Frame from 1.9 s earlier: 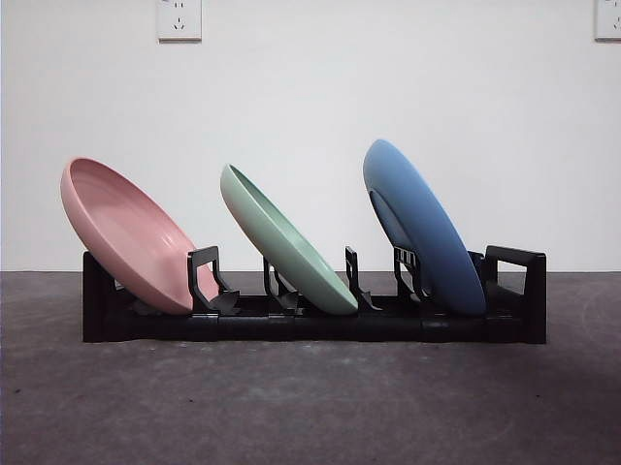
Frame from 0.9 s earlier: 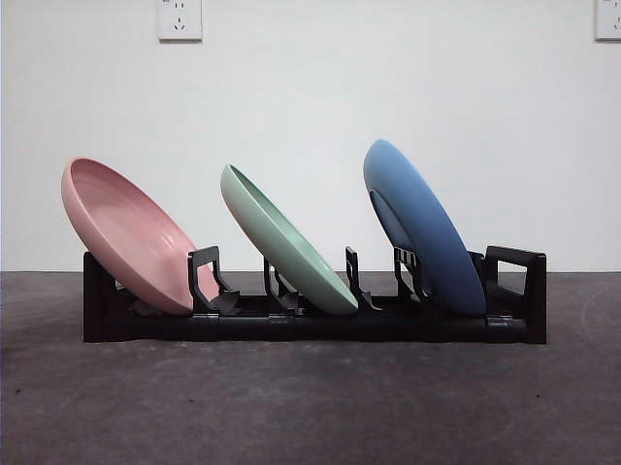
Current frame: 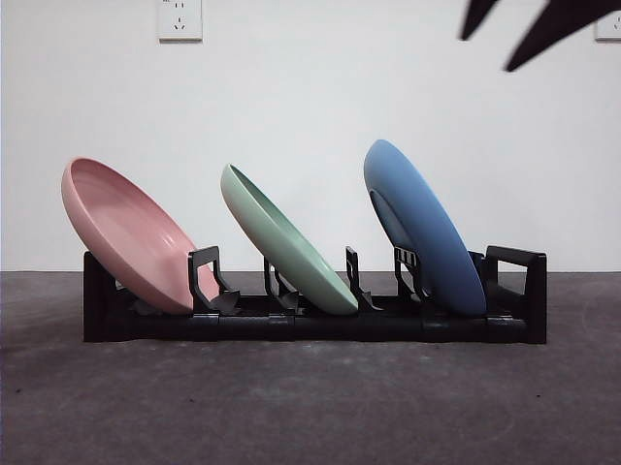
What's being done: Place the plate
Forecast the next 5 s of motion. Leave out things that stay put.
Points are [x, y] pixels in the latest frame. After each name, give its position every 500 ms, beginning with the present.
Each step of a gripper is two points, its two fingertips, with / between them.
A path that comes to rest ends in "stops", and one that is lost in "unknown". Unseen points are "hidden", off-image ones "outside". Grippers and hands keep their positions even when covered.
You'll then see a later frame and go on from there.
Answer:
blue plate: [425, 228] [425, 228] [423, 225] [407, 184] [377, 56] [379, 28] [353, 185] [301, 366] [286, 378] [282, 388] [282, 388]
right gripper: [463, 39]/[507, 71] [362, 119]/[399, 135] [363, 159]/[388, 164] [358, 120]/[367, 117] [332, 4]/[340, 0] outside [361, 190]/[366, 176] [329, 431]/[335, 404] [282, 393]/[304, 359] [225, 302]/[277, 262] outside

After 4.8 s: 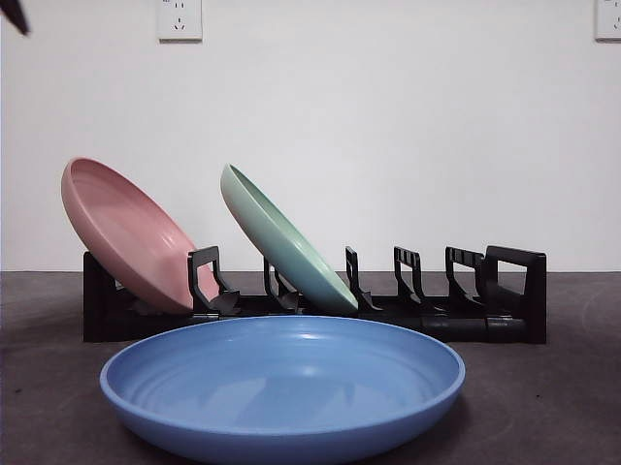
pink plate: [140, 236] [140, 236] [138, 236] [122, 218] [80, 140] [55, 98] [49, 151] [107, 276] [248, 344] [279, 367] [279, 368]
left gripper: [0, 50]/[26, 34] [46, 152]/[100, 137] [68, 175]/[106, 170] [58, 159]/[72, 157] [8, 93]/[20, 91] outside outside outside [115, 320]/[132, 317] [98, 323]/[141, 308] [53, 281]/[143, 246]

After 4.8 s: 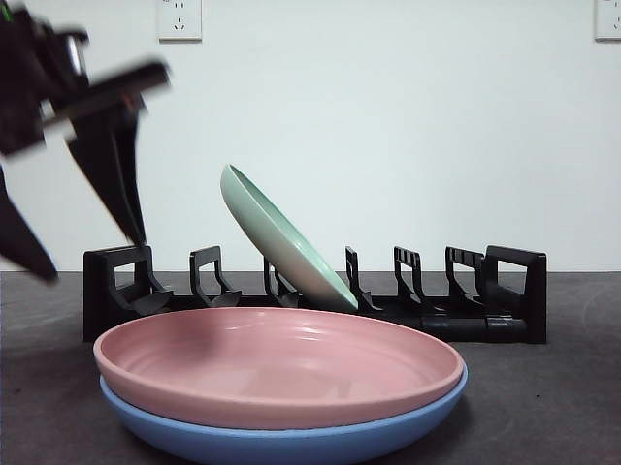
green plate: [286, 242] [286, 242] [286, 242] [287, 243] [276, 222] [260, 134] [273, 49] [348, 54] [310, 222] [273, 346] [287, 353]
right gripper: outside [290, 1]/[343, 41] [215, 121]/[263, 141] [220, 176]/[252, 182] [211, 164]/[225, 166] [202, 66]/[211, 67] outside outside [296, 300]/[303, 286] [285, 386]/[293, 362] [156, 281]/[193, 224]

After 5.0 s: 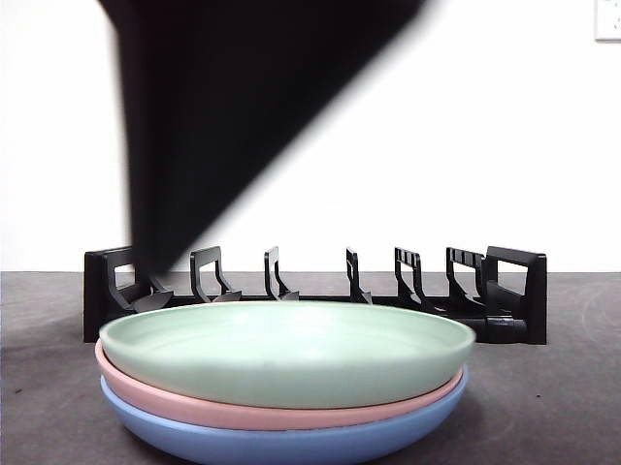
right gripper: [150, 276]/[189, 218] [371, 13]/[405, 13] [514, 44]/[548, 47] [584, 55]/[617, 60] [589, 53]/[619, 58] [589, 53]/[619, 58] [589, 53]/[619, 58] outside outside outside outside

